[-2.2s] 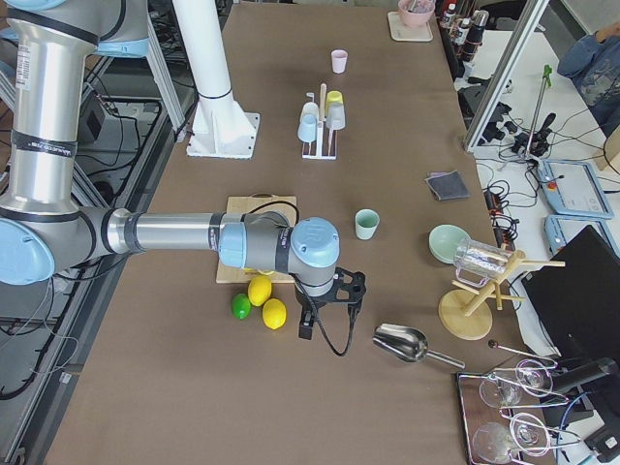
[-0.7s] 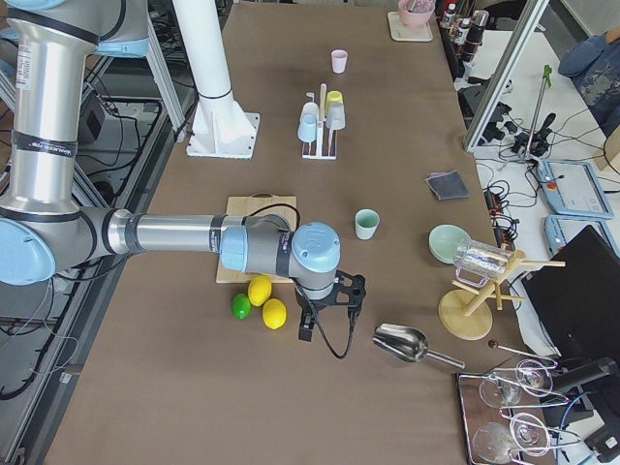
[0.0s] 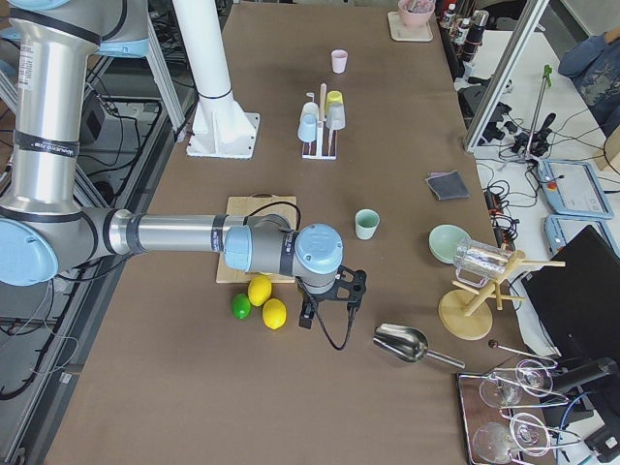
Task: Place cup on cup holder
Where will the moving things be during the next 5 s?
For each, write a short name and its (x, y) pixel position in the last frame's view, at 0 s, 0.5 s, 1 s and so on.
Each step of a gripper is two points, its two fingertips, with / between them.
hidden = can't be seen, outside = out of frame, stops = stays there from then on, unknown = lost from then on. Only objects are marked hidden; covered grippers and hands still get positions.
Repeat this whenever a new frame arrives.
robot's left gripper: outside/(344, 6) outside/(345, 6) outside/(348, 5) outside/(357, 3) outside/(365, 7) outside/(369, 9) (372, 6)/(365, 14) (367, 18)/(360, 26) (365, 30)/(361, 39) (359, 45)/(355, 55) (356, 47)/(353, 57)
robot's right gripper: (318, 285)/(309, 318) (334, 275)/(328, 308) (353, 247)/(355, 276) (365, 211)/(374, 234) (361, 187)/(376, 205) (364, 180)/(384, 194) (361, 181)/(385, 190) (355, 194)/(381, 197) (354, 203)/(380, 204) (353, 209)/(378, 210) (351, 214)/(377, 214)

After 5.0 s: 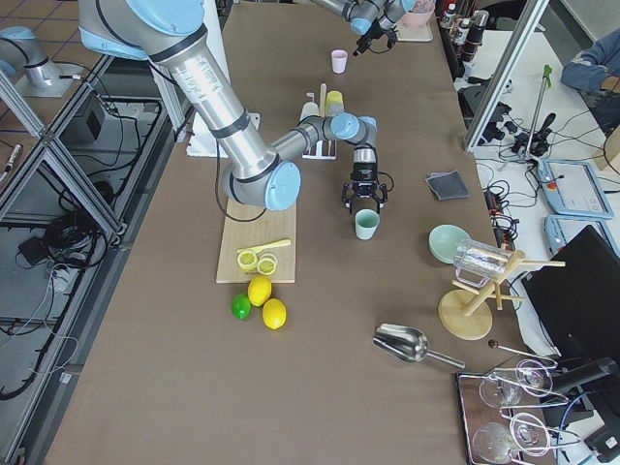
mint green cup: (366, 224) (366, 224) (367, 224) (367, 224) (368, 225) (368, 234) (368, 241) (372, 237) (374, 231) (370, 221) (369, 207)
robot's left gripper: (356, 48)/(352, 58) (352, 54)/(350, 63) (346, 61)/(344, 71) (344, 63)/(341, 72) (343, 64)/(339, 73) (342, 65)/(338, 74) (341, 66)/(337, 75) (340, 66)/(336, 75) (339, 65)/(335, 73) (336, 65)/(333, 72) (337, 56)/(333, 63)
robot's right gripper: (351, 214)/(377, 215) (350, 220)/(375, 221) (351, 226)/(376, 226) (353, 230)/(379, 230) (354, 234)/(380, 234) (353, 242)/(378, 241) (358, 245)/(378, 244) (364, 242)/(385, 241) (362, 233)/(383, 235) (358, 218)/(378, 224) (354, 198)/(373, 206)

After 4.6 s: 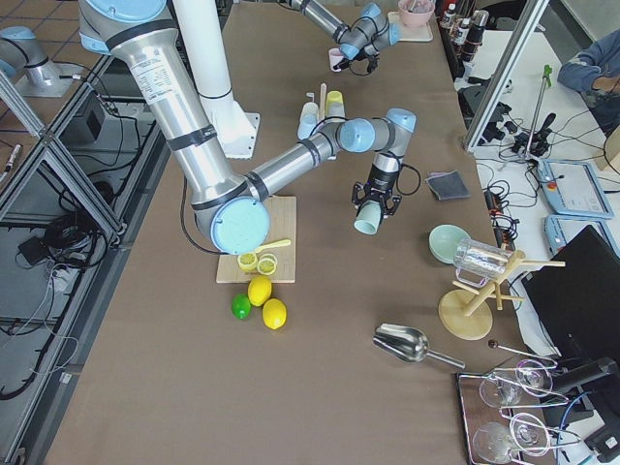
mint green cup: (369, 218) (368, 203) (368, 189) (368, 172) (369, 149) (370, 127) (366, 111) (361, 105) hidden hidden hidden
pink cup: (337, 59) (336, 49) (335, 39) (337, 31) (348, 26) (365, 26) (373, 25) (366, 27) (350, 35) (334, 44) (319, 53)
robot's left gripper: (336, 63)/(332, 70) (338, 53)/(334, 60) (338, 45)/(333, 51) (339, 36)/(333, 43) (353, 31)/(346, 38) (375, 30)/(366, 37) (386, 30)/(376, 37) (372, 31)/(360, 34) (359, 39)/(346, 40) (350, 45)/(336, 46) (337, 46)/(324, 46)
robot's right gripper: (357, 212)/(377, 220) (353, 194)/(372, 202) (355, 188)/(374, 193) (359, 169)/(378, 173) (359, 141)/(378, 145) (360, 115)/(379, 119) (360, 95)/(379, 100) (347, 95)/(365, 100) (336, 97)/(353, 102) (332, 100)/(349, 105) (332, 103)/(348, 108)

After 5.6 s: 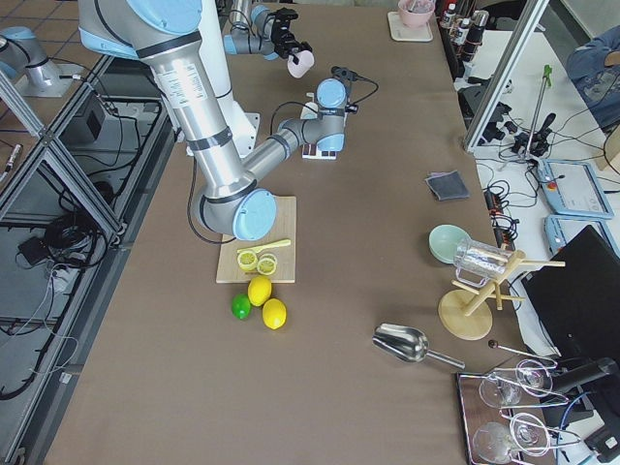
pink cup: (301, 64) (302, 68) (303, 72) (306, 76) (310, 81) (312, 85) (312, 87) hidden hidden hidden hidden
robot's left gripper: (312, 63)/(299, 65) (311, 70)/(298, 74) (315, 72)/(303, 75) (318, 76)/(306, 80) (322, 79)/(310, 83) (323, 82)/(311, 88) (322, 85)/(311, 91) (323, 87)/(311, 93) (323, 83)/(308, 93) (328, 73)/(312, 82) (342, 57)/(324, 67)
robot's right gripper: (332, 104)/(348, 109) (333, 103)/(349, 109) (333, 104)/(350, 109) (334, 104)/(350, 110) (331, 103)/(352, 111) (331, 102)/(352, 111) (331, 103)/(353, 111) (335, 98)/(356, 107) (336, 86)/(358, 98) (350, 90)/(371, 107) (370, 130)/(387, 151)

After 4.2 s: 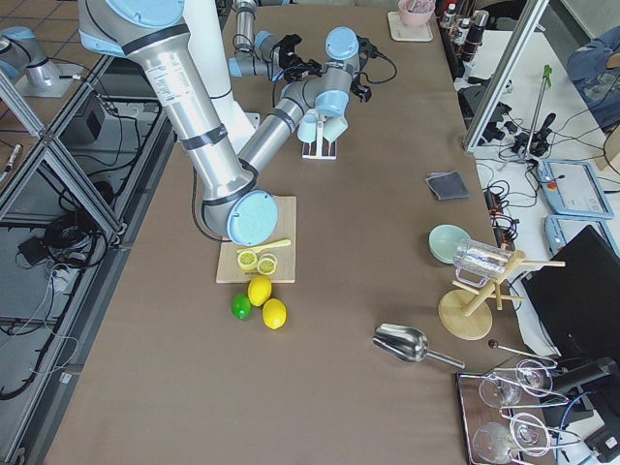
robot's left gripper: (324, 81)/(308, 91) (334, 63)/(317, 73) (353, 57)/(334, 65) (376, 53)/(361, 62) (376, 60)/(364, 71) (365, 67)/(353, 76) (361, 56)/(352, 65) (358, 32)/(353, 43) (351, 14)/(349, 25) outside/(348, 8) outside/(345, 3)
robot's right gripper: (339, 85)/(361, 99) (359, 102)/(378, 121) (374, 158)/(390, 180) (355, 224)/(364, 253) (296, 315)/(293, 351) (300, 335)/(295, 371) (337, 317)/(337, 352) (346, 304)/(346, 337) stops

